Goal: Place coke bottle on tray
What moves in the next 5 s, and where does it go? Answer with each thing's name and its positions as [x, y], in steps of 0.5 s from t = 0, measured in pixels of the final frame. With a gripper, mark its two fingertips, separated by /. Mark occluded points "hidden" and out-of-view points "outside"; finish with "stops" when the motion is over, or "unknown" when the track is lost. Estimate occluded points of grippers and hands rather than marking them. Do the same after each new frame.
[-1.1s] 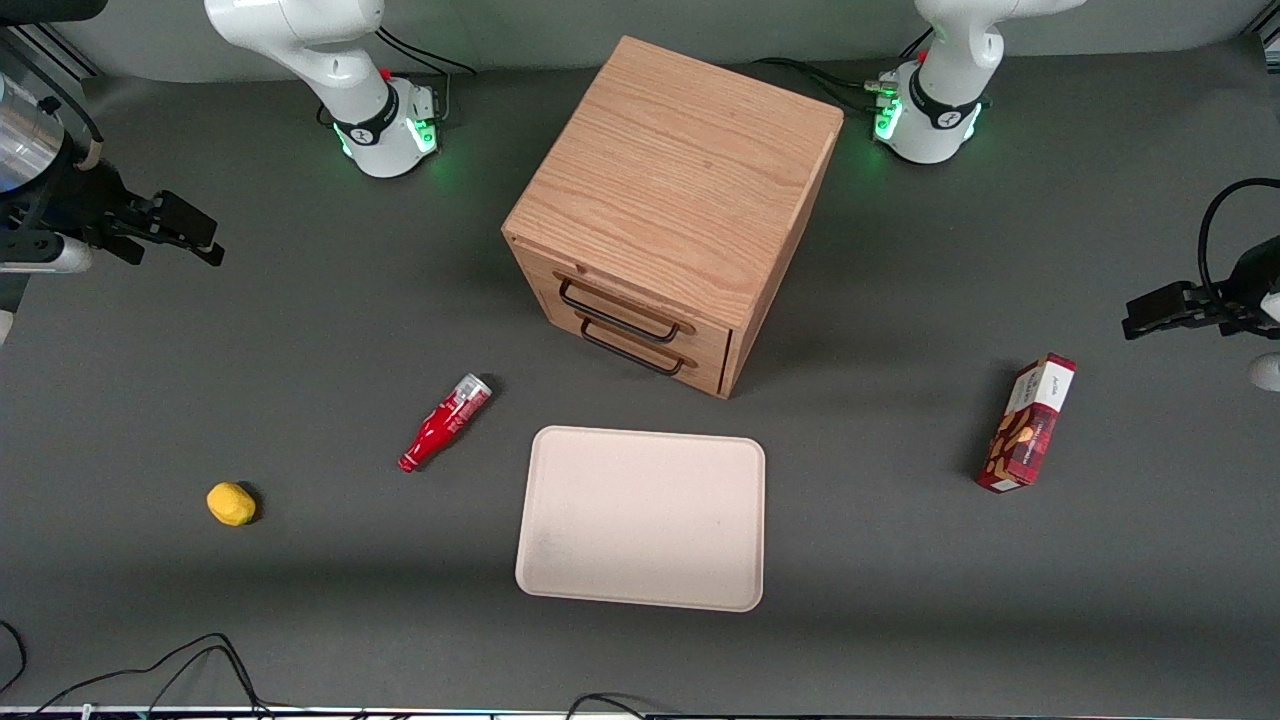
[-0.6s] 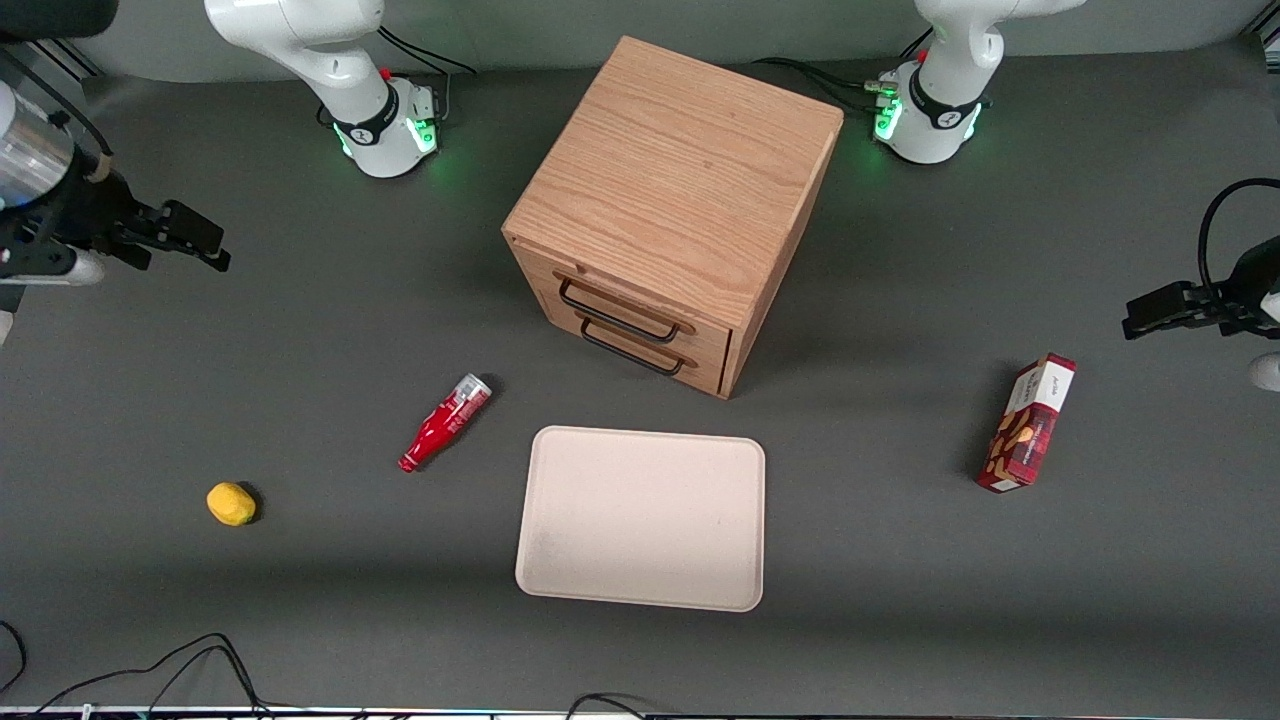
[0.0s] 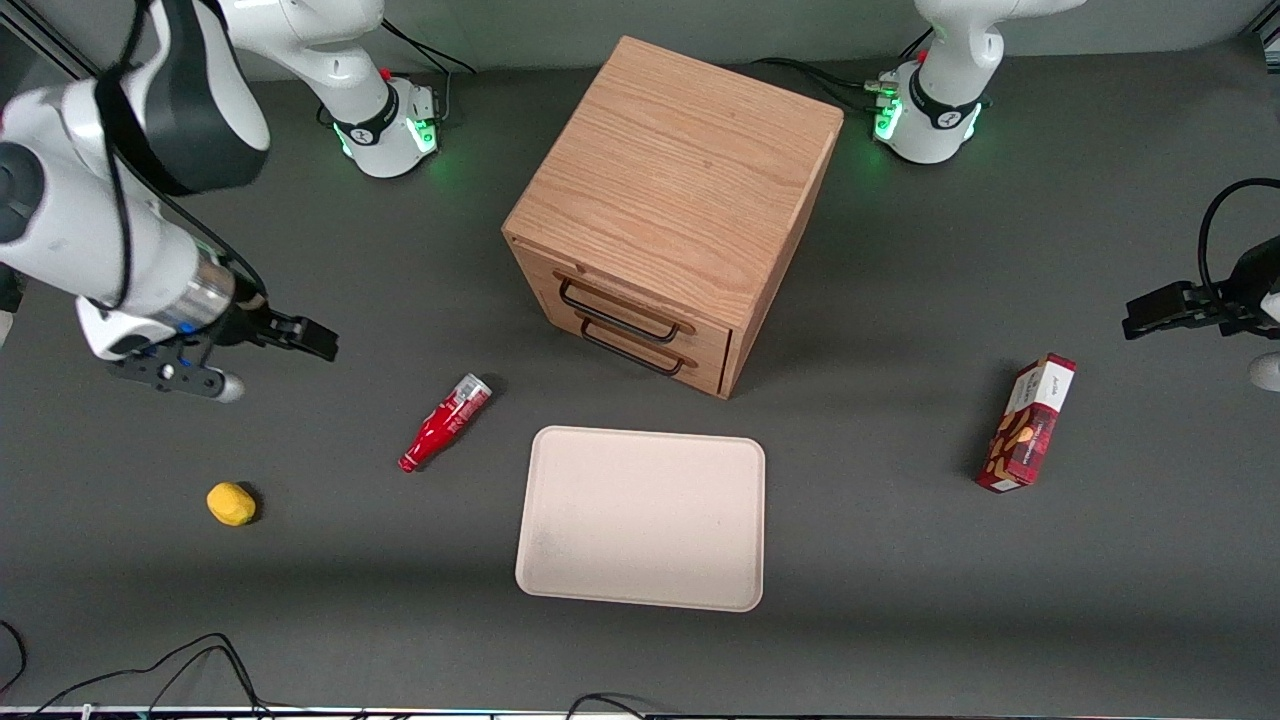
red coke bottle: [446, 422] [446, 422] [446, 422] [446, 422] [444, 425] [432, 435] [381, 456] [465, 496] [526, 511] [548, 515] [560, 518]
gripper: [270, 340]/[332, 354] [367, 382]/[415, 408] [412, 398]/[452, 427] [429, 404]/[465, 434] [441, 412]/[462, 429] [431, 423]/[453, 441] [371, 441]/[401, 458] [444, 483]/[481, 487] [521, 504]/[554, 505] [540, 510]/[570, 512] [531, 514]/[580, 517]

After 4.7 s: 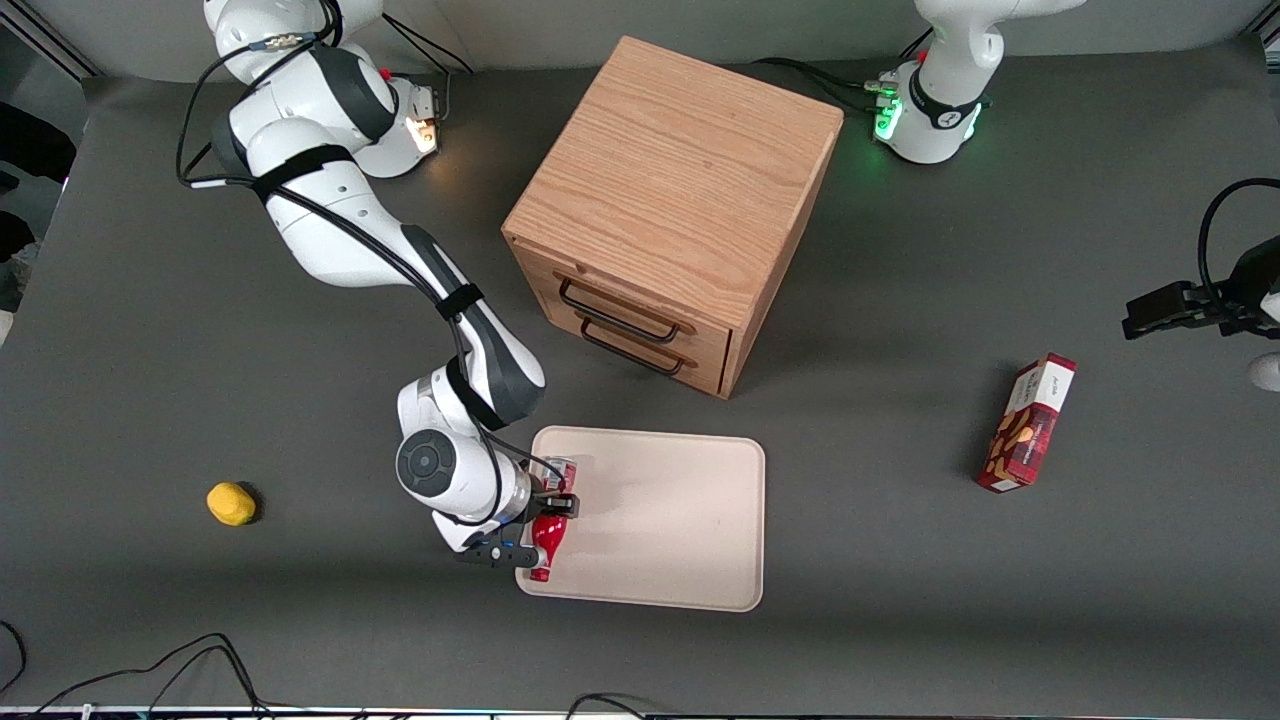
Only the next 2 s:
red coke bottle: [552, 518] [567, 518] [583, 520] [598, 522] [614, 524]
gripper: [540, 511]/[571, 513] [527, 519]/[579, 522] [413, 511]/[471, 519] [251, 419]/[314, 424] [177, 287]/[249, 287]

